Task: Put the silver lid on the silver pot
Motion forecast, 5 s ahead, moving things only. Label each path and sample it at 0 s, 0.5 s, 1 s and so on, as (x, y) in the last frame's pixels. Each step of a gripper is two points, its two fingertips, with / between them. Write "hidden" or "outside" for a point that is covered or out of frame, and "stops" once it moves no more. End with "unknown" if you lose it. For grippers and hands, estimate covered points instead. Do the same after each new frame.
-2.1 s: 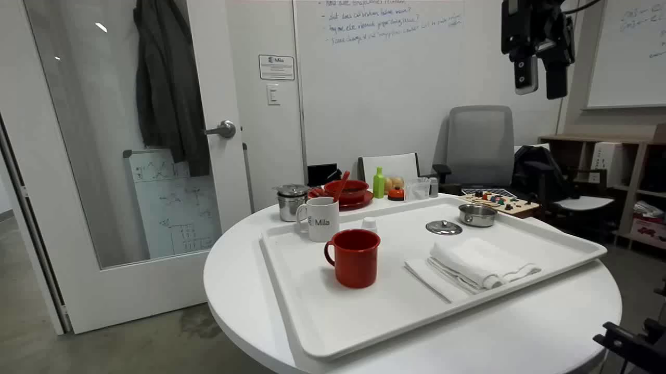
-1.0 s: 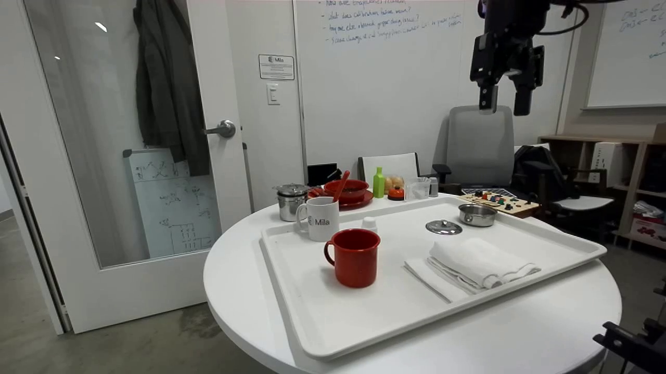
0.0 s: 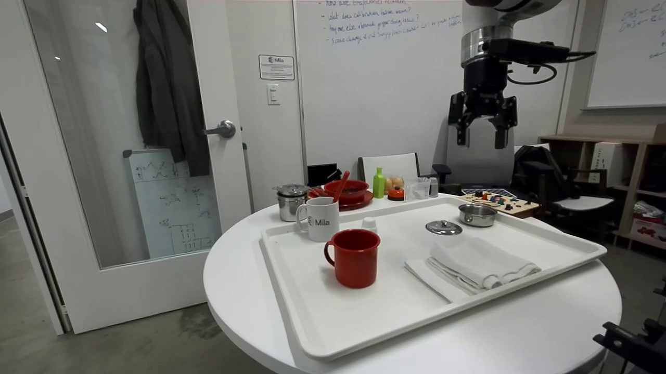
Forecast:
gripper: (499, 149)/(465, 149) (479, 173)/(446, 175) (474, 189)/(442, 193) (466, 193)/(435, 196) (457, 216)/(426, 220) (455, 214)/(425, 218) (460, 217)/(430, 220) (469, 213)/(439, 217) (460, 220)/(430, 224) (450, 227)/(430, 230) (440, 224)/(434, 225)

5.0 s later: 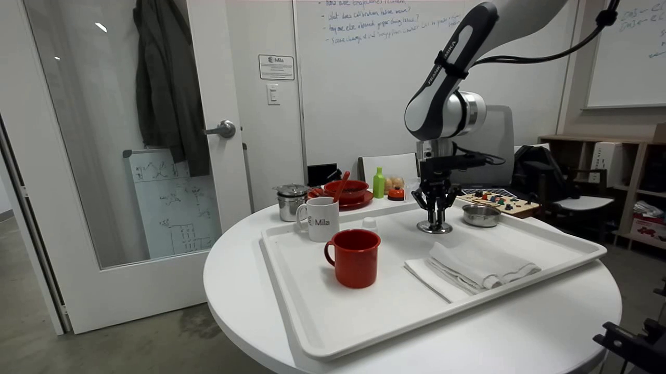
silver lid: (435, 226) (436, 219) (439, 208) (452, 195) (467, 193) (476, 200) (480, 204) (480, 205) stops
gripper: (440, 224)/(434, 225) (439, 223)/(433, 224) (444, 204)/(438, 205) (458, 190)/(451, 190) (475, 188)/(468, 188) (480, 198)/(474, 198) (486, 201)/(479, 201) (482, 205)/(475, 205) stops

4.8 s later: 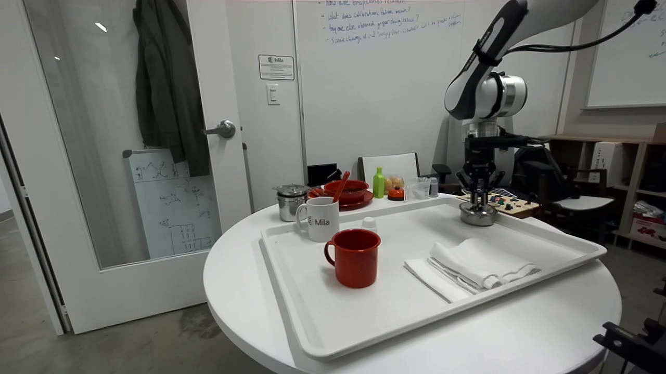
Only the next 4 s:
gripper: (482, 206)/(476, 206) (483, 206)/(476, 206) (483, 207)/(476, 207) (485, 207)/(479, 207) (492, 211)/(485, 211) (505, 208)/(479, 208) (502, 186)/(470, 186) (479, 157)/(450, 156) (463, 144)/(435, 141)

